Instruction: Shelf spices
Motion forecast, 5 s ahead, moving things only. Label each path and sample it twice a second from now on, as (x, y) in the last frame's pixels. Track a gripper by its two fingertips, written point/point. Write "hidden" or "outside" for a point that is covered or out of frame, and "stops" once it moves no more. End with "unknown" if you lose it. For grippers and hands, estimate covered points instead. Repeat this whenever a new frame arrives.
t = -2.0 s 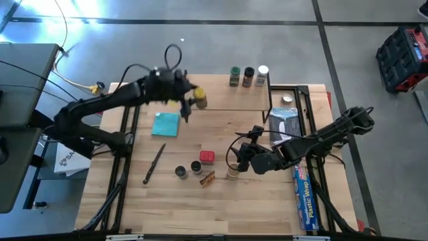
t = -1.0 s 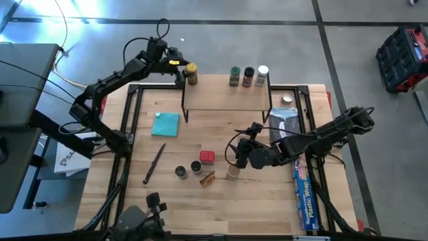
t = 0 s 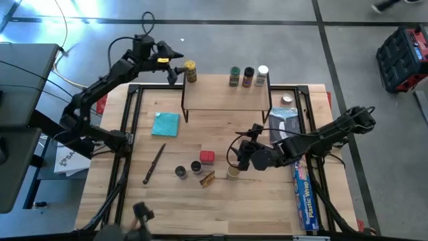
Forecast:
black-lidded gray spice jar: (181, 173) (181, 173) (181, 173) (181, 173) (181, 173) (182, 172) (182, 171) (196, 135) (209, 90) (210, 77) (209, 75)
robot's left gripper: (184, 56)/(188, 68) (177, 94)/(181, 107) (173, 135)/(175, 148) (173, 155)/(172, 168) (181, 165)/(179, 178) (186, 164)/(185, 177) (187, 166)/(186, 175) (202, 127)/(202, 138) (211, 80)/(214, 89) (212, 65)/(216, 72) (211, 66)/(214, 73)

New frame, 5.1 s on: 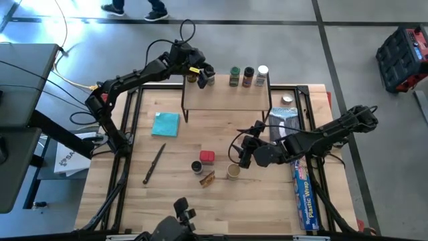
robot's left gripper: (211, 66)/(214, 73) (210, 67)/(214, 74) (209, 68)/(213, 76) (208, 63)/(212, 71) (205, 59)/(210, 68) (205, 58)/(210, 67) (195, 63)/(200, 74) (187, 105)/(190, 117) (182, 122)/(186, 133) (181, 133)/(184, 144) (178, 135)/(181, 145)
robot's right gripper: (231, 144)/(237, 131) (231, 144)/(236, 131) (231, 145)/(236, 131) (231, 145)/(236, 132) (231, 145)/(237, 132) (231, 145)/(237, 132) (237, 149)/(242, 136) (249, 183)/(250, 168) (238, 189)/(236, 173) (233, 183)/(232, 166) (229, 178)/(229, 162)

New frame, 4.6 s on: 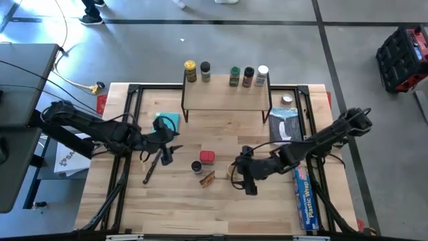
tan-lidded spice jar: (233, 172) (233, 172) (232, 172) (228, 163) (216, 120) (212, 92) (214, 88) (216, 84) (218, 80) (221, 76) (220, 76)
robot's right gripper: (232, 182)/(231, 165) (230, 178)/(230, 162) (230, 179)/(231, 164) (224, 173)/(225, 160) (211, 119)/(214, 107) (208, 93)/(212, 83) (211, 89)/(215, 78) (213, 82)/(218, 70) (213, 79)/(217, 67) (216, 76)/(219, 63) (213, 74)/(216, 61)

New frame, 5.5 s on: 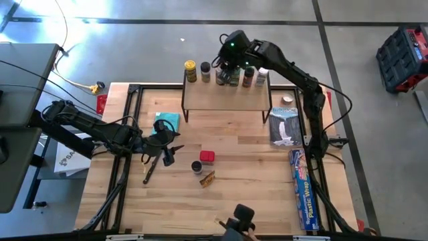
black-lidded purple spice jar: (197, 167) (197, 167) (197, 167) (197, 167) (197, 167) (197, 167) (197, 167) (197, 167) (197, 167) (198, 143) (203, 102)
robot's left gripper: (181, 134)/(184, 145) (181, 134)/(185, 145) (181, 134)/(185, 145) (180, 136)/(183, 147) (180, 150)/(183, 161) (191, 160)/(191, 172) (198, 159)/(198, 173) (201, 160)/(200, 173) (200, 163)/(200, 172) (200, 139)/(200, 149) (206, 93)/(208, 101)
robot's right gripper: (220, 68)/(223, 63) (217, 69)/(218, 69) (217, 70)/(217, 70) (217, 89)/(217, 89) (216, 160)/(216, 160) (210, 170)/(210, 170) (209, 165)/(209, 165) (209, 165)/(209, 165) (209, 165)/(209, 165) (216, 163)/(216, 163) (221, 156)/(221, 156)

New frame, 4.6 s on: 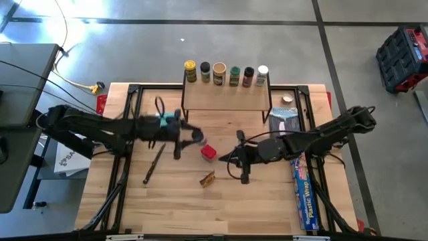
black-lidded purple spice jar: (199, 137) (204, 93) (205, 89) stops
robot's left gripper: (201, 130)/(201, 140) (206, 85)/(209, 93) (207, 78)/(210, 86) (207, 74)/(211, 83) (206, 71)/(210, 82) (193, 104)/(196, 116) (189, 145)/(190, 157) (196, 155)/(197, 166) (207, 158)/(207, 169) (212, 158)/(211, 168) (198, 151)/(199, 162)
robot's right gripper: (218, 160)/(218, 160) (221, 156)/(221, 156) (222, 156)/(222, 156) (222, 156)/(222, 156) (223, 158)/(223, 157) (226, 158)/(226, 158) (223, 160)/(223, 155) (212, 159)/(215, 148) (206, 156)/(211, 145) (208, 157)/(212, 146) (208, 152)/(210, 141)

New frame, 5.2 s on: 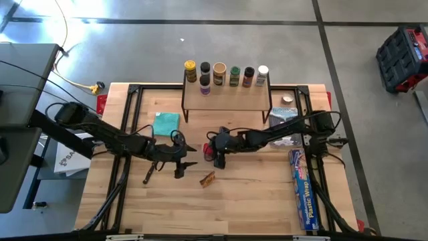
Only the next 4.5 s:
red-lidded spice tin: (210, 151) (210, 150) (213, 140) (223, 105) (223, 97) (222, 93) stops
robot's right gripper: (208, 154)/(210, 143) (207, 154)/(208, 145) (209, 147)/(211, 139) (221, 105)/(224, 97) (220, 99)/(224, 92) (218, 95)/(222, 85) (218, 96)/(222, 87) (217, 95)/(222, 83) (218, 93)/(224, 81) (224, 109)/(224, 108)

